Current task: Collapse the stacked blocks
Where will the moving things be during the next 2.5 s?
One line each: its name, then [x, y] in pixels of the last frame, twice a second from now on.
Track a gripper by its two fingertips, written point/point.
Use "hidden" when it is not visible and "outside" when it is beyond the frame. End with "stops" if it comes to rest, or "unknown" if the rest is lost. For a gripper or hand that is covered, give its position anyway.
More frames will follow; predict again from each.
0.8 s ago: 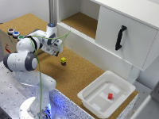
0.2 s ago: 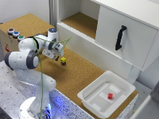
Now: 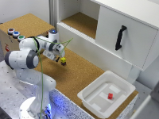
yellow block: [63, 60] [63, 60] [64, 61] [69, 65] [73, 67] [73, 67]
gripper: [56, 55]/[56, 55] [58, 55]/[58, 55] [62, 57]/[62, 57] [72, 60]/[72, 60] [72, 60]/[72, 60] [72, 60]/[70, 58]

